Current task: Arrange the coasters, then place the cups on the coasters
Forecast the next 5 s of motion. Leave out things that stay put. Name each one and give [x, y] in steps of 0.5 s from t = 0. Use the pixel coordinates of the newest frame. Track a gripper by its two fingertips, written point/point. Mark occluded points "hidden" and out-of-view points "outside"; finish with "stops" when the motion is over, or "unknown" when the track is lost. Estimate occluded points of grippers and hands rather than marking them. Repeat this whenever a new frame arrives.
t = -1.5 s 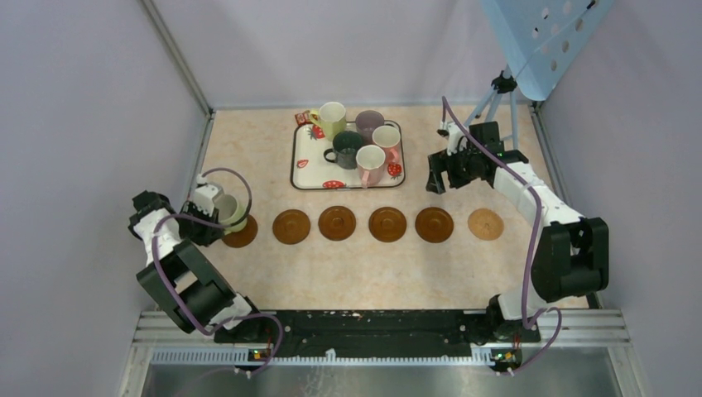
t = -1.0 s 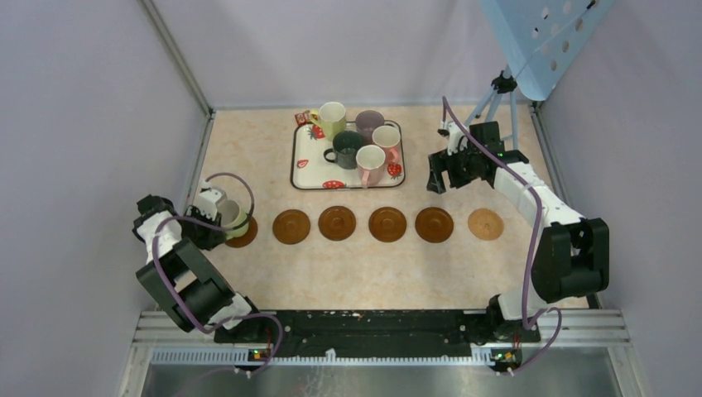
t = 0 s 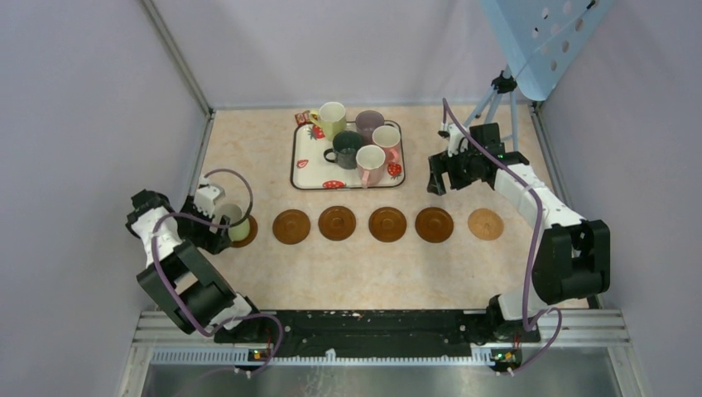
dark green mug: [346, 149] [346, 149] [346, 149] [346, 149] [346, 149] [346, 148] [342, 153] [316, 169] [293, 193] [289, 211] [288, 217]
robot's left gripper: [210, 229]/[232, 243] [191, 190]/[216, 204] [250, 137]/[273, 151] [308, 133]/[323, 150] [325, 153]/[333, 166] [329, 156]/[331, 159] [325, 162]/[327, 164] [302, 181]/[304, 182] [276, 207]/[279, 209] [272, 230]/[275, 232] [272, 229]/[275, 231]
robot's right gripper: [428, 189]/[450, 180] [428, 189]/[450, 179] [431, 186]/[456, 174] [434, 176]/[460, 163] [434, 173]/[460, 159] [435, 173]/[461, 159] [435, 173]/[461, 159] [435, 180]/[460, 167] [437, 192]/[461, 178] [437, 198]/[461, 184] [436, 199]/[459, 184]

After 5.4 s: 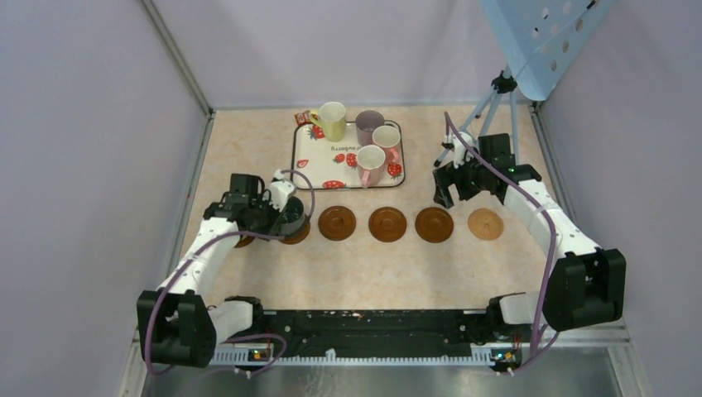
pale pink mug: [371, 165] [371, 165] [371, 165] [371, 165] [371, 165] [371, 165] [371, 165] [370, 164] [360, 165] [346, 175] [340, 190]
robot's left gripper: [273, 230]/[276, 232] [269, 233]/[277, 239] [262, 229]/[282, 244] [262, 190]/[285, 210] [307, 159]/[326, 178] [351, 172]/[371, 187] [357, 170]/[374, 178] [360, 177]/[364, 179] [351, 182]/[355, 184] [333, 189]/[337, 190] [324, 214]/[328, 216]
robot's right gripper: [436, 199]/[459, 185] [434, 202]/[456, 189] [434, 202]/[456, 189] [429, 192]/[451, 179] [432, 190]/[455, 179] [443, 188]/[469, 179] [446, 190]/[473, 181] [448, 192]/[475, 182] [449, 194]/[476, 184] stops

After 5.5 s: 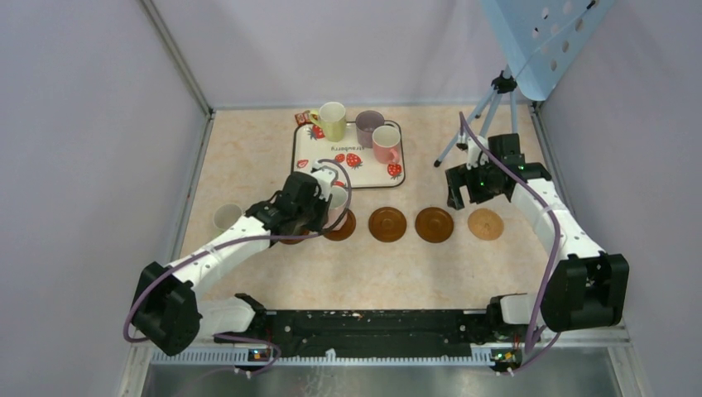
robot's left gripper: [323, 218]/[327, 220] [326, 220]/[329, 222] [320, 216]/[332, 223] [310, 215]/[333, 228] [309, 192]/[336, 209] [286, 163]/[316, 171] [281, 163]/[311, 167] [286, 164]/[315, 168] [285, 164]/[315, 168] [302, 156]/[329, 164] [359, 145]/[385, 153]
robot's right gripper: [450, 203]/[476, 193] [450, 203]/[476, 193] [450, 203]/[476, 193] [449, 203]/[475, 193] [441, 194]/[467, 186] [407, 161]/[428, 154] [391, 158]/[407, 155] [374, 166]/[388, 163] [371, 166]/[384, 161] [385, 157]/[393, 142] [432, 157]/[449, 149]

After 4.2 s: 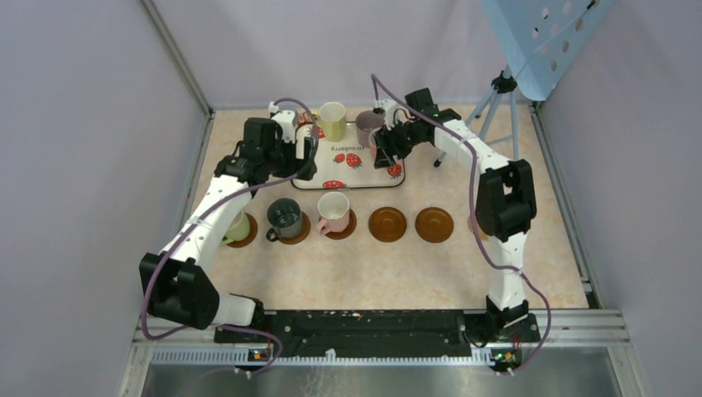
salmon pink mug: [383, 146] [383, 146] [383, 146] [383, 145] [384, 145] [382, 154] [396, 174] [393, 196] [389, 210] stops
robot's left gripper: [287, 165]/[315, 169] [320, 148]/[346, 158] [367, 144]/[393, 151] [368, 158]/[385, 161] [378, 157]/[380, 157] [373, 165]/[376, 166] [384, 178]/[387, 180] [382, 212]/[385, 213] [378, 220]/[380, 222] stops
robot's right gripper: [374, 167]/[385, 156] [398, 157]/[410, 144] [439, 161]/[458, 154] [447, 168]/[467, 160] [452, 170]/[472, 161] [451, 173]/[470, 165] [450, 182]/[470, 174] [449, 193]/[471, 186] stops

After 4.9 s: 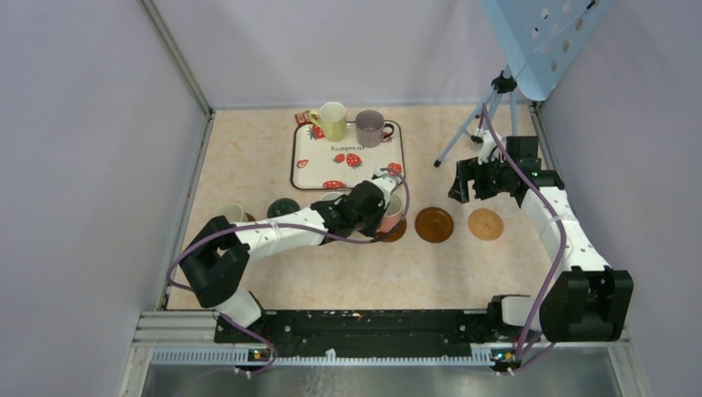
mauve purple mug: [371, 128] [371, 128] [371, 128] [371, 128] [371, 128] [370, 129] [371, 129] [385, 144] stops
robot's left gripper: [377, 223]/[380, 225] [370, 220]/[387, 230] [365, 208]/[390, 226] [341, 144]/[366, 157] [316, 137]/[340, 145] [298, 137]/[322, 141] [297, 140]/[320, 142] stops
robot's right gripper: [450, 193]/[473, 187] [451, 194]/[473, 187] [449, 195]/[472, 188] [431, 160]/[450, 151] [391, 133]/[404, 117] [379, 142]/[387, 127] [382, 137]/[383, 135] [398, 154]/[400, 151] [399, 166]/[403, 163] stops

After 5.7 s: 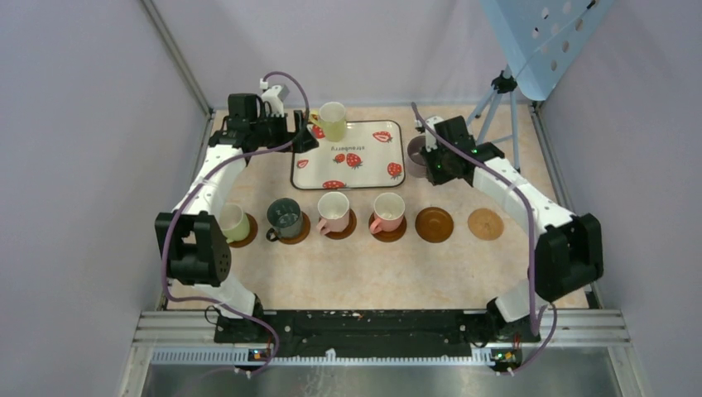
mauve purple mug: [421, 157] [445, 193] [442, 212] [440, 214] stops
robot's left gripper: [295, 142]/[317, 143] [295, 151]/[317, 150] [292, 154]/[315, 151] stops
robot's right gripper: [430, 177]/[434, 176] [451, 215]/[455, 215] [447, 234]/[451, 234] [443, 231]/[447, 231] [440, 236]/[446, 235] [430, 237]/[452, 235] [435, 210]/[453, 196] [461, 229]/[462, 228] [453, 236]/[454, 236] [444, 238]/[445, 238] [436, 242]/[436, 242]

